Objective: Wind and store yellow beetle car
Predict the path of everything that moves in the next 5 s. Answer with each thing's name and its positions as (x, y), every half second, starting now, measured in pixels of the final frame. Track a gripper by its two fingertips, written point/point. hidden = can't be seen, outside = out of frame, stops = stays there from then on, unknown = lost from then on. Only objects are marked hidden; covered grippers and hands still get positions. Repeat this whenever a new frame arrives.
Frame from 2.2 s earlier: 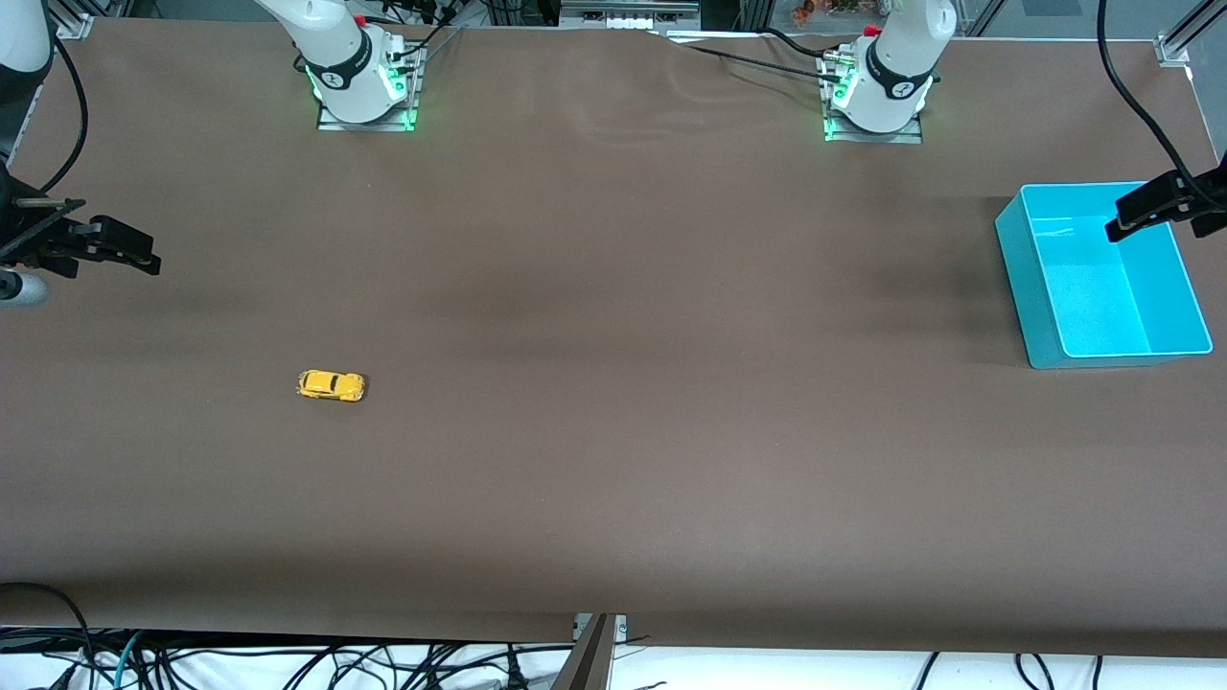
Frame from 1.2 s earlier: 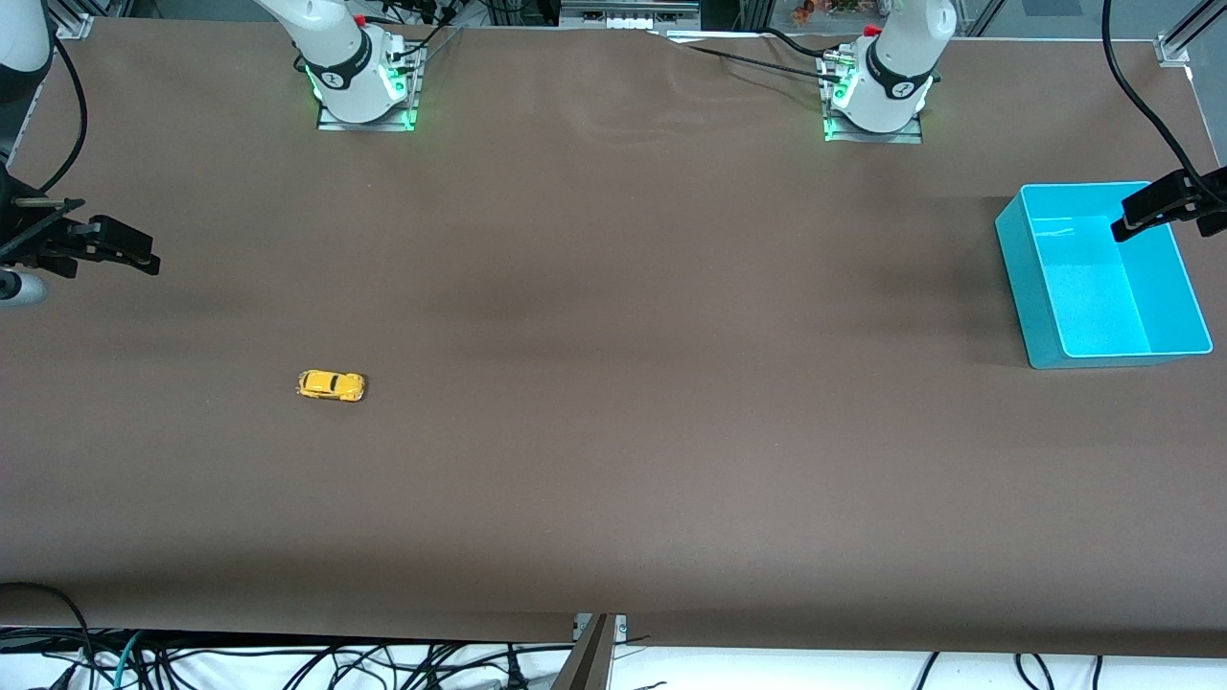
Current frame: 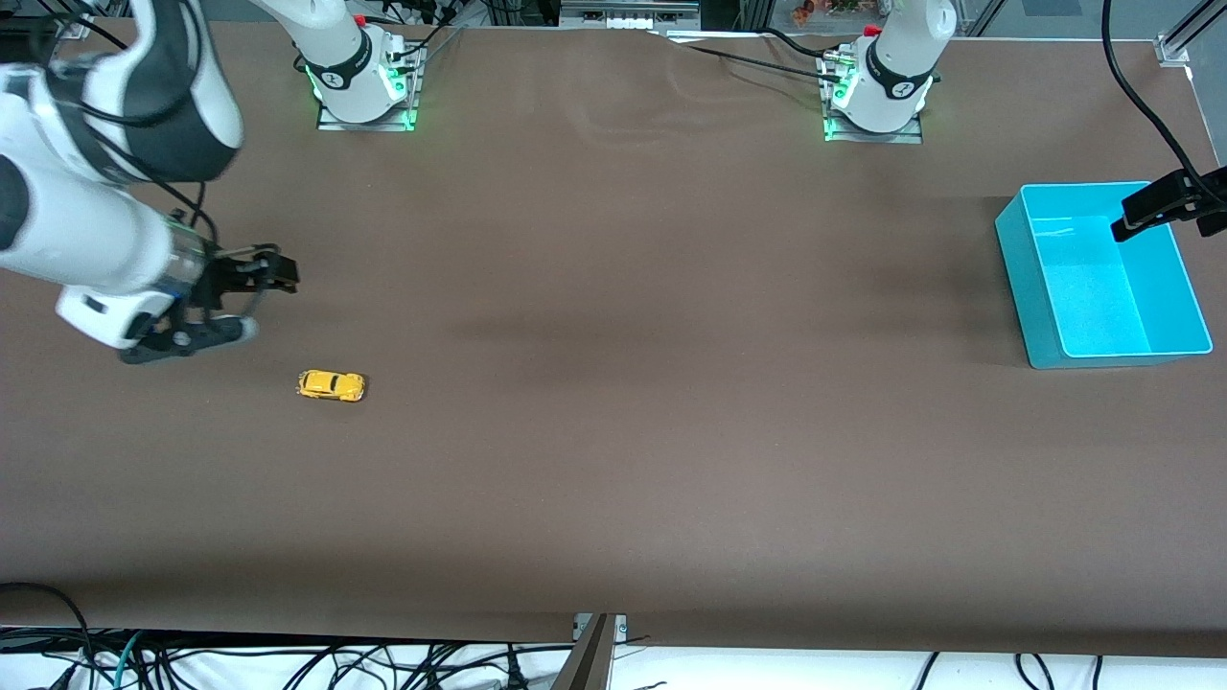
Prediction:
yellow beetle toy car: (332, 385) (332, 385) (332, 385) (332, 385) (332, 385) (332, 387) (332, 389) (315, 389) (298, 389) (331, 387) (363, 386)
robot's right gripper: (222, 302)/(289, 286) (254, 348)/(300, 306) (298, 390)/(322, 340) (315, 398)/(330, 349) (313, 408)/(323, 360) (321, 407)/(328, 370) (325, 401)/(329, 378) (313, 401)/(316, 378) (255, 400)/(260, 378) (222, 401)/(227, 378) (238, 416)/(244, 378)

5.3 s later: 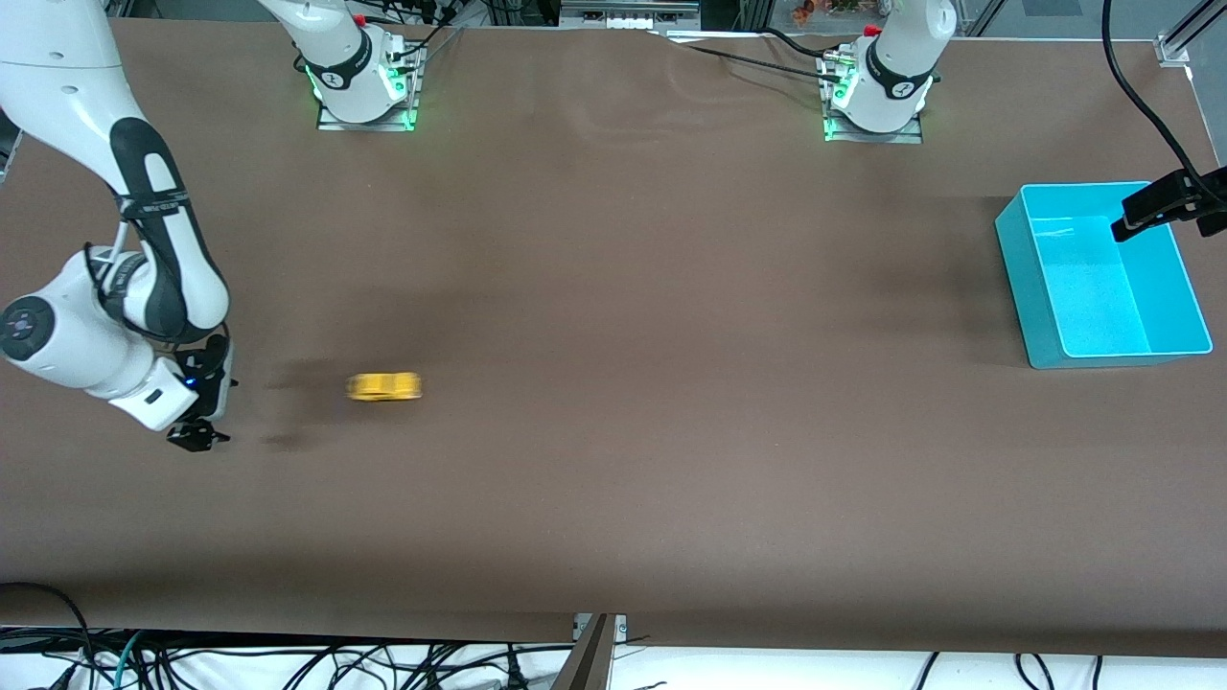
yellow beetle toy car: (383, 385) (672, 376) (906, 366) (995, 362) stops
robot's left gripper: (1118, 233)/(1197, 227) (1116, 233)/(1194, 228) (1116, 233)/(1194, 228) (1116, 233)/(1194, 228) (1115, 233)/(1194, 228) (1115, 233)/(1194, 228) (1115, 233)/(1194, 228) (1111, 234)/(1190, 229) (1092, 244)/(1167, 241) (1030, 287)/(1097, 295) (981, 275)/(1035, 296)
robot's right gripper: (224, 437)/(231, 387) (222, 441)/(229, 390) (221, 449)/(234, 397) (210, 454)/(244, 403) (193, 442)/(246, 400) (203, 390)/(263, 366) (176, 333)/(240, 318) (162, 306)/(228, 289) (73, 291)/(153, 280) (59, 275)/(141, 271) (68, 249)/(146, 248)

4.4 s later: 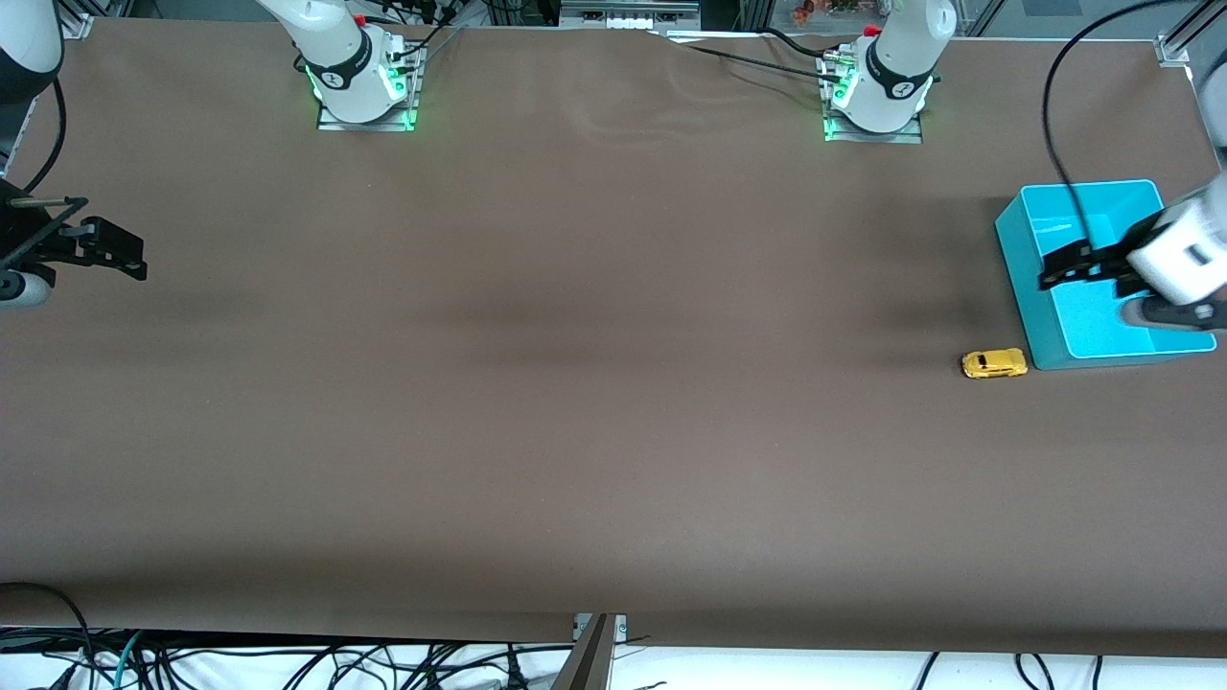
yellow beetle toy car: (995, 362) (995, 362) (995, 362) (995, 362) (995, 362) (992, 354) (999, 328) (1044, 264) (1084, 239) (1067, 238) (1063, 241)
robot's left gripper: (1041, 283)/(1110, 290) (979, 276)/(1035, 295) (983, 295)/(1025, 331) (991, 330)/(1014, 376) (984, 332)/(1004, 377) (988, 345)/(998, 367) (989, 320)/(1000, 344) (1045, 252)/(1057, 277) (1086, 230)/(1094, 254) (1064, 229)/(1071, 250) (1060, 228)/(1068, 255)
robot's right gripper: (57, 278)/(140, 273) (63, 250)/(142, 249) (79, 251)/(155, 249) stops

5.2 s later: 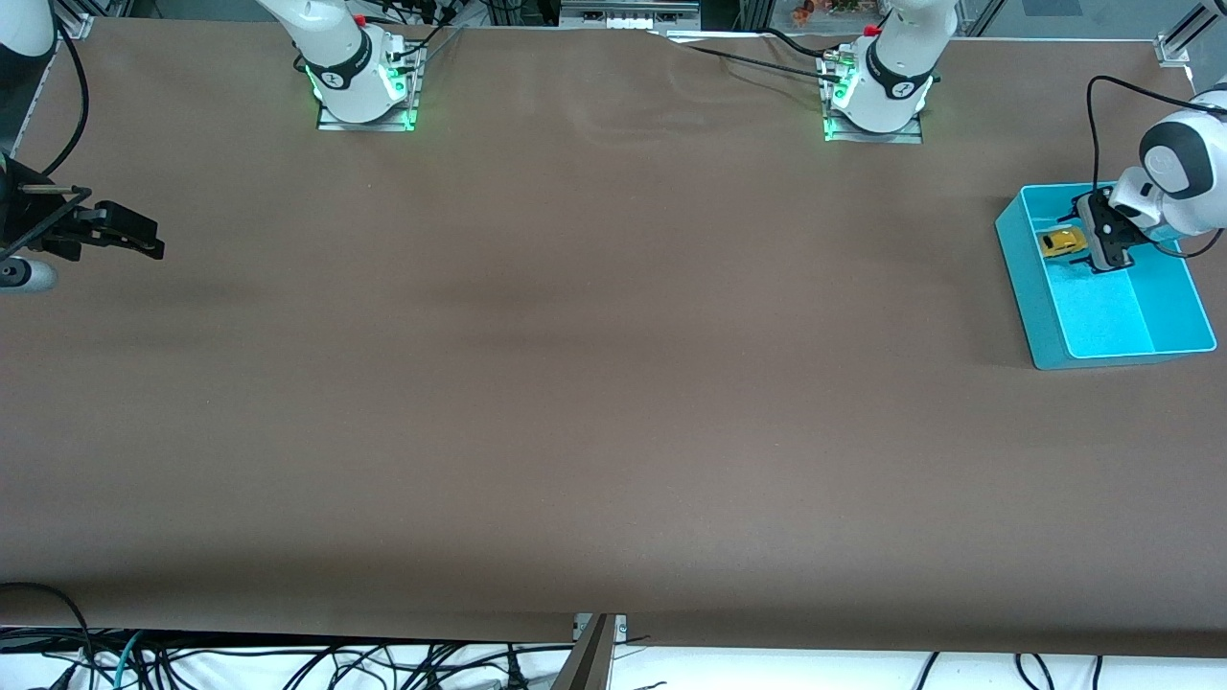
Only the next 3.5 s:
robot's left gripper: (1064, 223)/(1076, 259) (1080, 234)/(1104, 279) (1099, 217)/(1144, 264) (1115, 203)/(1186, 249) (1089, 206)/(1178, 245) (1021, 210)/(1108, 222) (998, 260)/(1076, 256) (1010, 264)/(1087, 259)

